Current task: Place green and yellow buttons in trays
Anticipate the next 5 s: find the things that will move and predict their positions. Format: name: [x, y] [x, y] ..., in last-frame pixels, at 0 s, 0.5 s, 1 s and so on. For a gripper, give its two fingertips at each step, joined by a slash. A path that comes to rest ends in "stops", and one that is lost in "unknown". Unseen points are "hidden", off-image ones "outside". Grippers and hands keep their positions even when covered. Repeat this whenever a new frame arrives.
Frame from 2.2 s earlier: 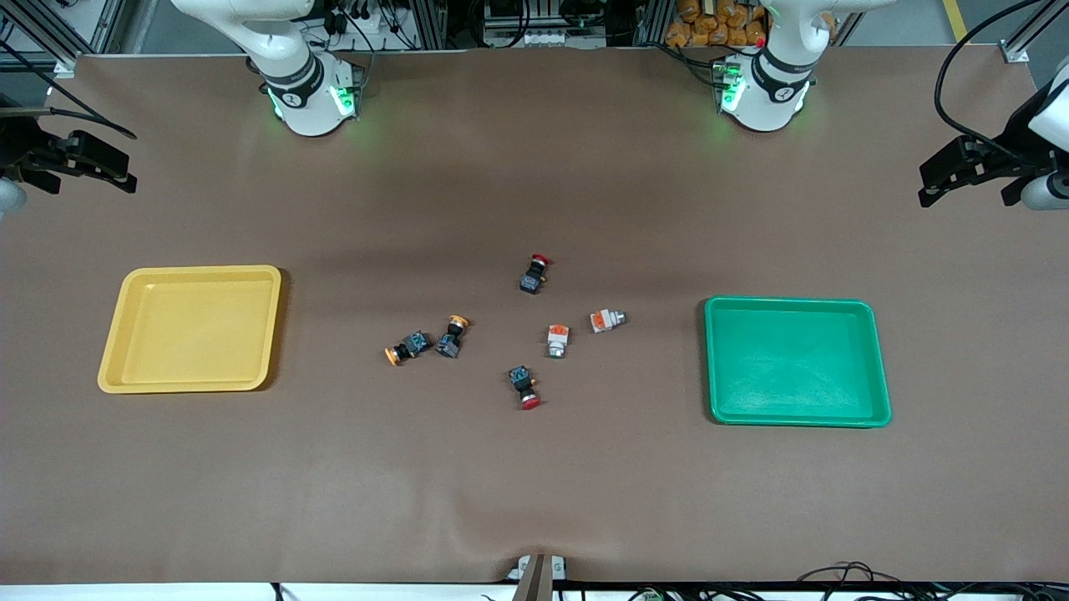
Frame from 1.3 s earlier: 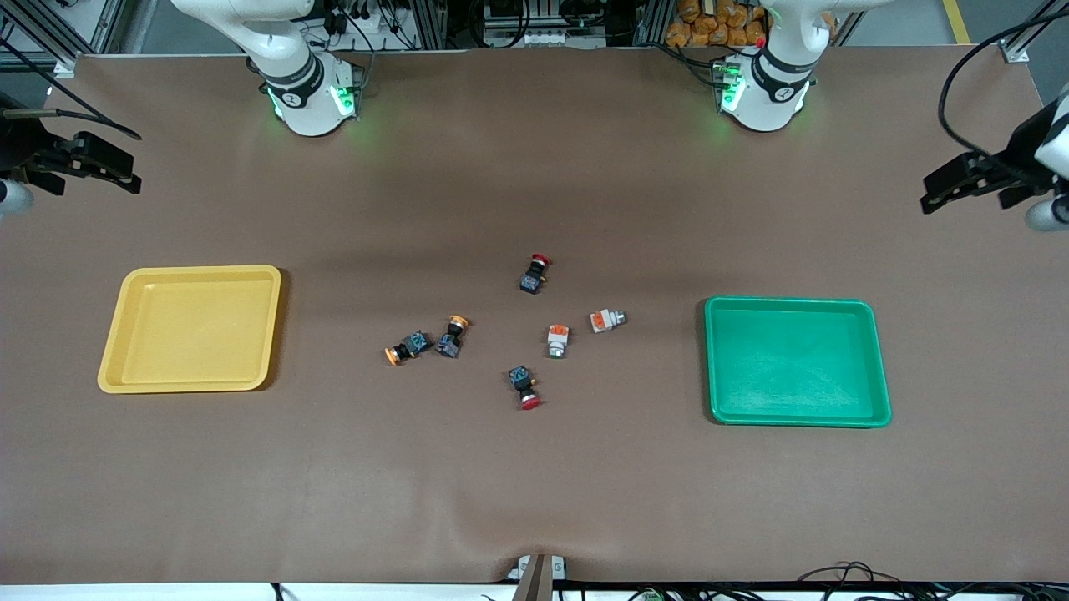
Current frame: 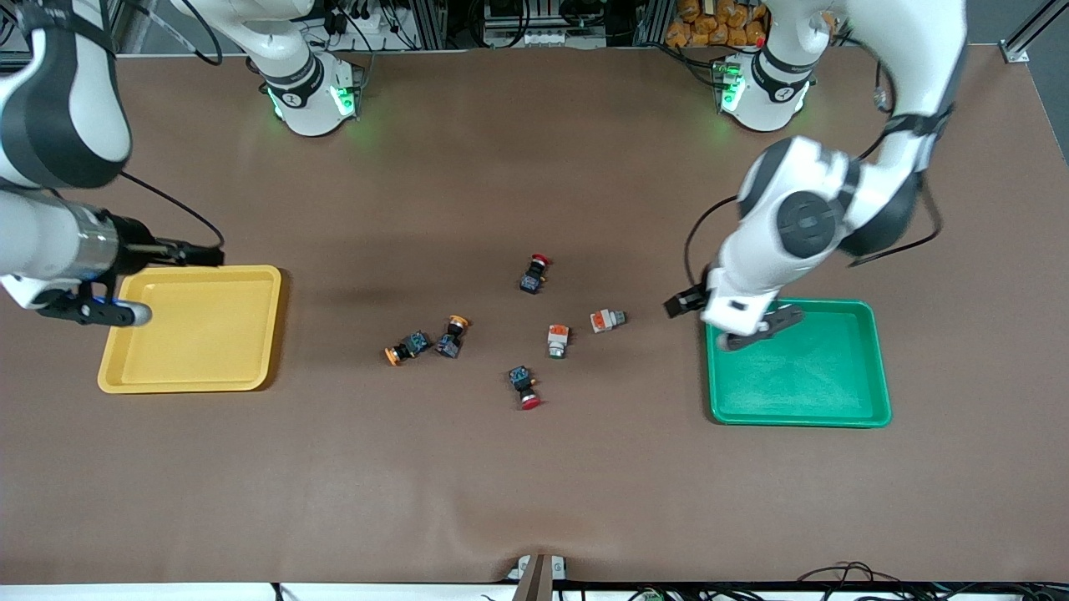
black push button with yellow cap: [408, 347] [408, 347] [408, 347] [408, 347] [408, 347] [408, 347] [371, 340] [298, 327] [209, 320] [168, 326] [173, 330]
robot's left gripper: [679, 312]/[724, 292] [610, 312]/[653, 299] [595, 322]/[636, 310] [589, 329]/[629, 316] [586, 327]/[626, 314] [588, 327]/[624, 315] [594, 328]/[621, 319] [637, 337]/[667, 327] [700, 346]/[730, 333] [764, 360]/[794, 347] [807, 371]/[836, 360]
robot's right gripper: [165, 250]/[220, 257] [250, 280]/[293, 306] [319, 313]/[352, 347] [353, 344]/[382, 377] [389, 340]/[418, 371] [398, 342]/[420, 366] [393, 343]/[406, 356] [287, 327]/[304, 337] [198, 323]/[216, 329] [163, 332]/[181, 334] [160, 335]/[188, 338]

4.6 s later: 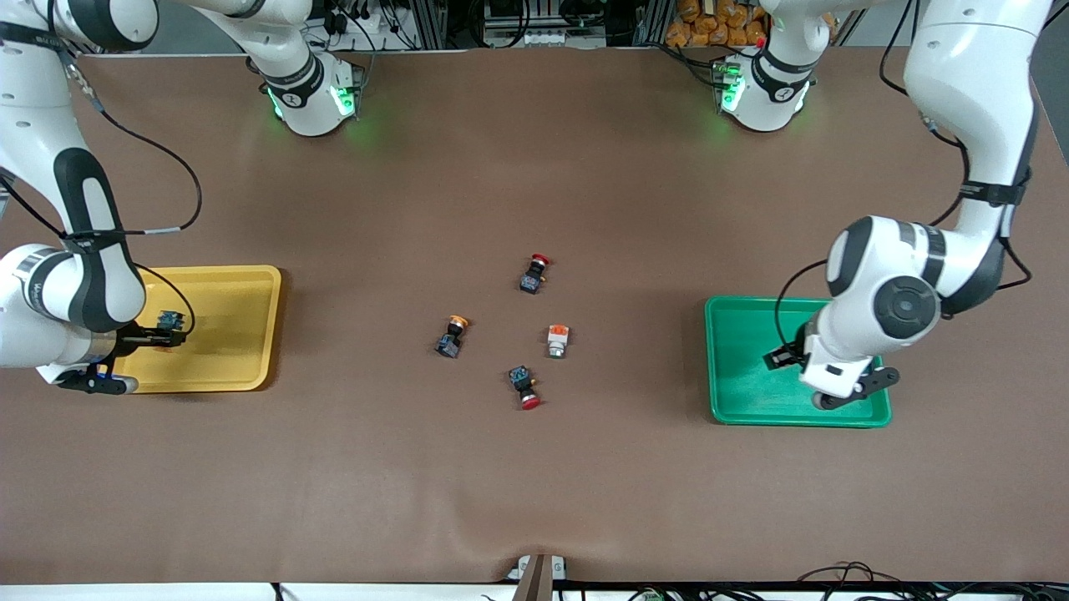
black push button with yellow cap: [453, 336] [453, 336] [453, 336] [453, 336] [452, 336] [450, 336] [447, 337] [387, 327] [286, 311] [209, 318] [215, 324]
robot's left gripper: [776, 362]/[806, 349] [810, 375]/[838, 363] [799, 387]/[841, 372] [749, 383]/[794, 375] [665, 363]/[712, 363] [593, 352]/[640, 355] [554, 347]/[598, 349] [542, 341]/[586, 343] [543, 338]/[583, 340] stops
robot's right gripper: [164, 334]/[181, 336] [158, 334]/[191, 338] [212, 314]/[251, 327] [307, 324]/[345, 338] [395, 334]/[430, 352] [428, 334]/[459, 353] [437, 340]/[449, 348] [392, 334]/[404, 343] [273, 320]/[288, 325] [193, 324]/[209, 327] [202, 331]/[220, 333]

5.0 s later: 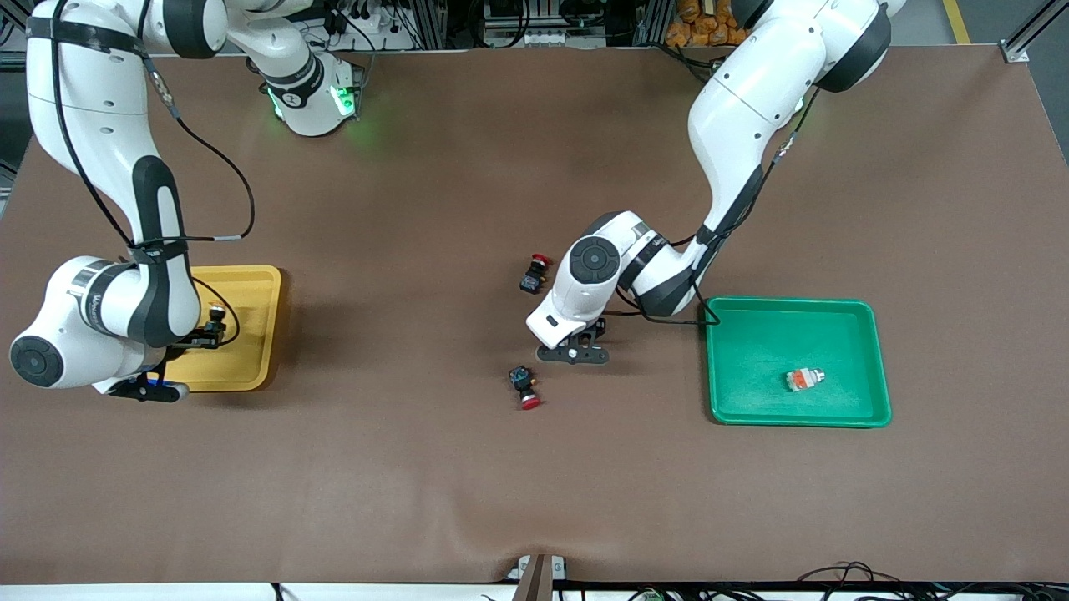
black push button with yellow cap: [214, 324] [230, 330] [241, 334] stops
robot's left gripper: [548, 338]/[575, 339] [571, 354]/[590, 354] [666, 385]/[687, 380] [731, 391]/[751, 385] [749, 386]/[771, 378] [756, 393]/[802, 378] [849, 384]/[906, 368] [900, 321]/[968, 304] [929, 277]/[999, 265] [920, 217]/[990, 209] [920, 215]/[990, 207]
robot's right gripper: [202, 331]/[219, 333] [197, 334]/[241, 337] [225, 323]/[272, 323] [174, 292]/[227, 288] [110, 265]/[168, 256] [92, 203]/[152, 198] [79, 192]/[146, 187] [64, 198]/[128, 188] [83, 195]/[147, 188] [86, 194]/[152, 188] [74, 194]/[143, 189]

